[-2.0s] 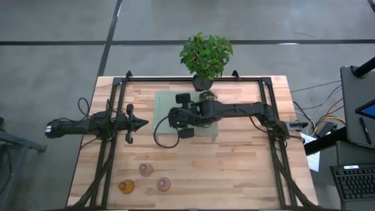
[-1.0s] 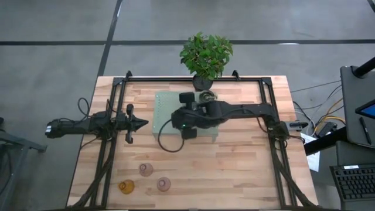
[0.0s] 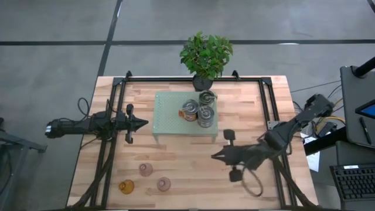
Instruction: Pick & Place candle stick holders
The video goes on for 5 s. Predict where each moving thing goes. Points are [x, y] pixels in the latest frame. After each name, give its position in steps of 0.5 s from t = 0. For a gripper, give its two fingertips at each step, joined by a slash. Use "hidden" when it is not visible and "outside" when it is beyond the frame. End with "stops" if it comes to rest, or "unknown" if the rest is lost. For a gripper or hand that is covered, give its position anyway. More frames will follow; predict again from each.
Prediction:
robot's left gripper: [148, 122]/[148, 122] [148, 122]/[148, 122] [148, 122]/[148, 122] [148, 122]/[148, 122] [148, 122]/[148, 122] [146, 118]/[146, 118] [142, 115]/[142, 116] [149, 116]/[147, 120] [157, 134]/[155, 140] [160, 167]/[158, 175] [163, 184]/[162, 191]
robot's right gripper: [211, 157]/[211, 157] [225, 140]/[225, 140] [233, 128]/[233, 128] [237, 131]/[237, 131] stops

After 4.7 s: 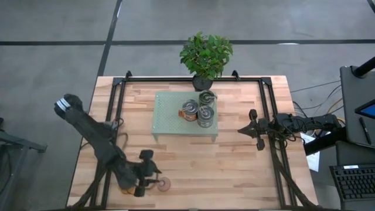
pink glass candle holder: [163, 184] [163, 184] [163, 184] [163, 184] [163, 184] [163, 184] [163, 184] [166, 181] [167, 179] [168, 165] [168, 150]
robot's left gripper: [161, 175]/[160, 183] [164, 187]/[162, 195] [163, 184]/[161, 192] [165, 184]/[163, 191] [164, 184]/[163, 187] [165, 183]/[165, 184] [166, 181]/[166, 181] [167, 178]/[167, 178] [169, 174]/[169, 174] [168, 165]/[168, 165] [167, 148]/[167, 148]

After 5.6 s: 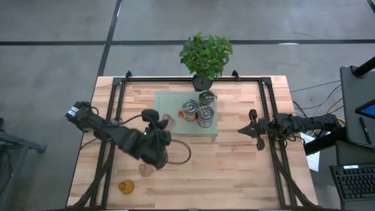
pink glass candle holder: [168, 122] [164, 104] [165, 95] [169, 95] [171, 96] stops
robot's left gripper: [168, 121]/[168, 121] [163, 99]/[163, 99] [166, 90]/[166, 90] [170, 91]/[170, 91] [173, 92]/[173, 92] [174, 92]/[174, 93] [174, 92]/[175, 95] [173, 90]/[174, 94] [176, 95]/[178, 98] [176, 113]/[177, 117] [172, 141]/[173, 145]

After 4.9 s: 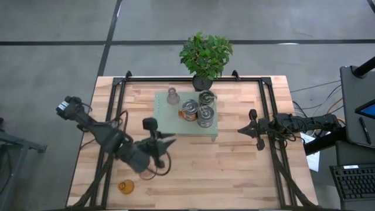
pink glass candle holder: [146, 169] hidden hidden [146, 169] [146, 169] [146, 169] hidden hidden hidden [175, 147] hidden
robot's left gripper: [173, 134]/[174, 138] [163, 165]/[163, 170] [148, 176]/[148, 181] [143, 171]/[143, 175] [144, 170]/[144, 174] [144, 168]/[144, 172] [146, 168]/[146, 170] [150, 170]/[150, 172] [159, 168]/[159, 168] [170, 143]/[169, 145] [168, 112]/[168, 113]

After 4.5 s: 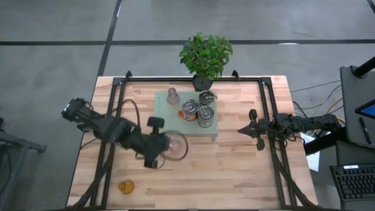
pink glass candle holder: [175, 147] hidden hidden hidden hidden hidden hidden [165, 105] stops
robot's left gripper: [170, 143]/[169, 145] [168, 112]/[168, 113] [162, 101]/[162, 102] [164, 103]/[164, 104] [164, 103]/[164, 104] [165, 104]/[165, 105] [166, 103]/[166, 106] [166, 97]/[167, 102] [164, 117]/[164, 122] [148, 158]/[148, 163] [132, 189]/[133, 194]

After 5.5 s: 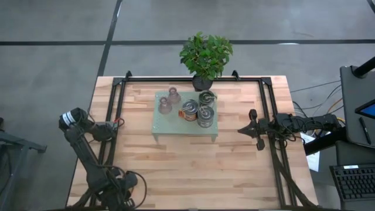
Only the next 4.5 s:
amber glass candle holder: [127, 186] [127, 186] [127, 186] [127, 185] [138, 177] [149, 166] [162, 146] [168, 125] hidden hidden
robot's left gripper: [126, 195]/[128, 199] [123, 191]/[125, 195] [125, 190]/[127, 194] [126, 190]/[126, 191] [135, 178]/[135, 178] [147, 168]/[147, 169] [157, 145]/[157, 145] [164, 120]/[164, 120] [163, 116]/[163, 116] [164, 116]/[164, 117]

